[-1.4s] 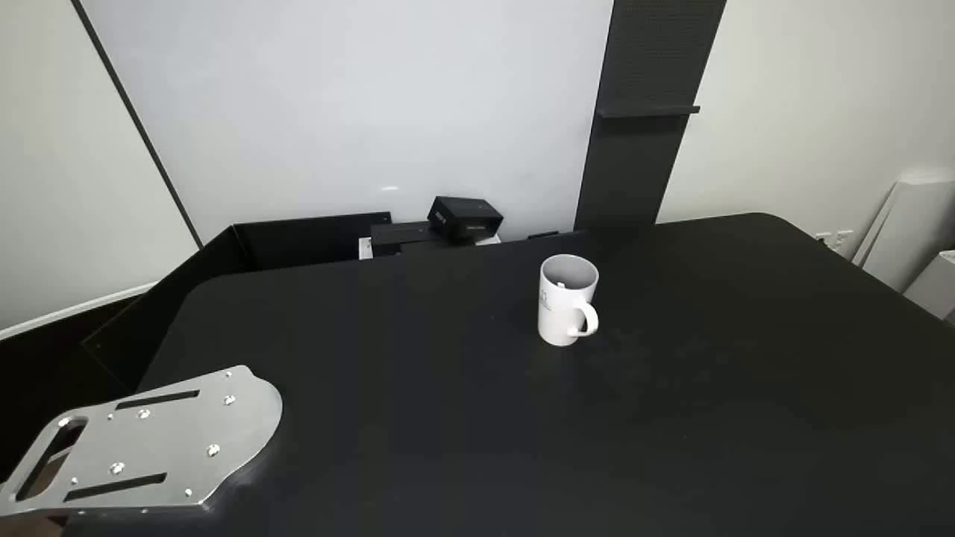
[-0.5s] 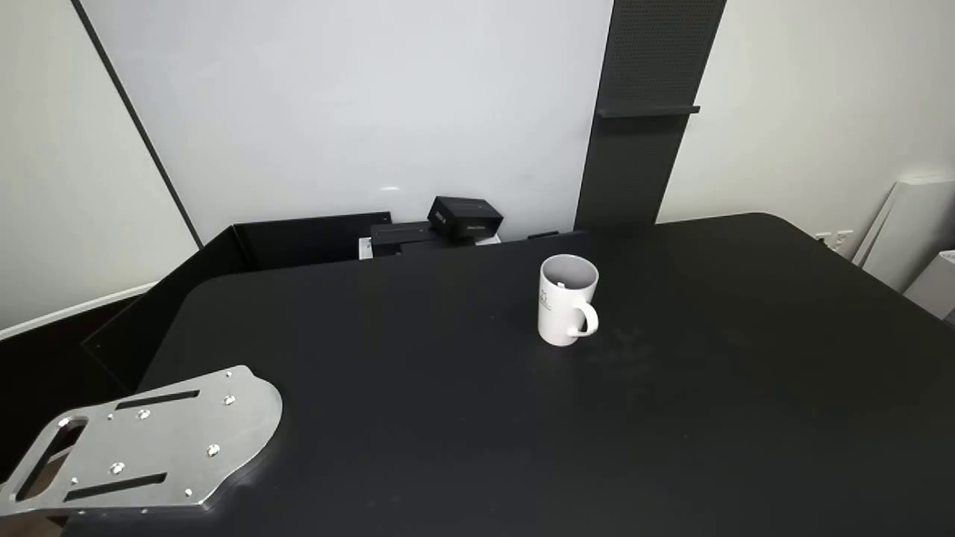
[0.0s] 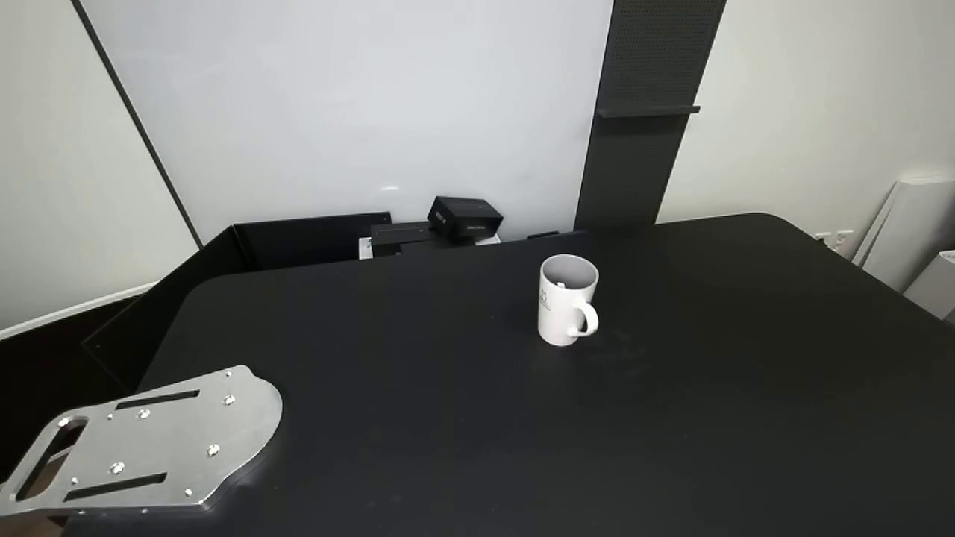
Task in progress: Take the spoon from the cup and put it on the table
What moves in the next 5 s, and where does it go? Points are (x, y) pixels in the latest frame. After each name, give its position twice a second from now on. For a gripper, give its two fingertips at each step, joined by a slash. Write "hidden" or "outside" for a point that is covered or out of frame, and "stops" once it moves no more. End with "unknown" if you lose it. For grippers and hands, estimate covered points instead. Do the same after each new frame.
gripper: outside (916, 113)/(892, 105) (786, 98)/(763, 95) (715, 104)/(697, 106) (680, 125)/(664, 137) (663, 150)/(651, 172) (662, 158)/(651, 182) (662, 160)/(652, 186) (628, 173)/(622, 208) (597, 189)/(590, 227) (583, 203)/(575, 242)

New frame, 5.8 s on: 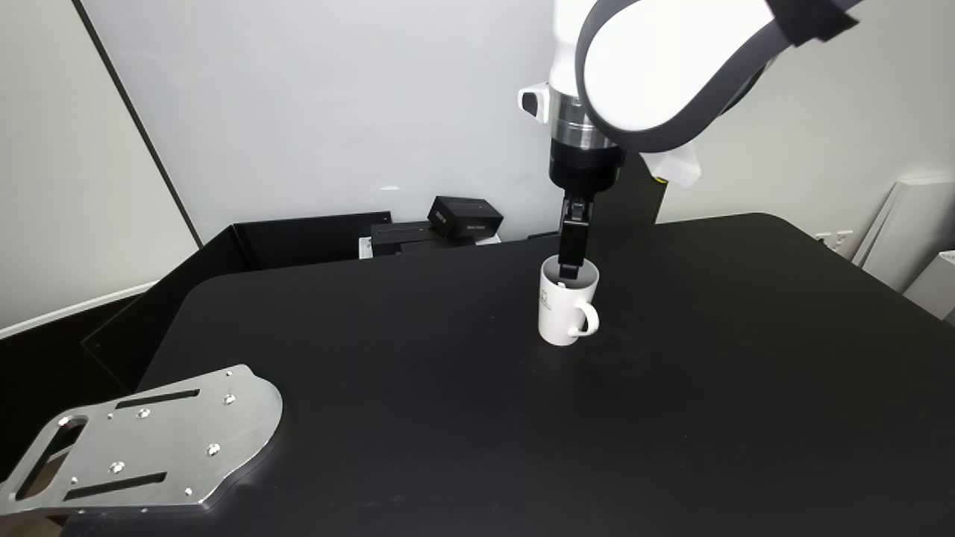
white plastic spoon: (561, 306) hidden hidden hidden (561, 304) (569, 272) (585, 239) (614, 205) (636, 201) (647, 240) (651, 270)
gripper: (573, 231)/(568, 273) (572, 246)/(567, 289) (569, 253)/(563, 295) (566, 272)/(564, 293) (565, 280)/(565, 281) (564, 247)/(564, 247) (596, 194)/(596, 194) (639, 134)/(639, 134) (648, 171)/(648, 171) (662, 221)/(662, 222) (685, 243)/(685, 244)

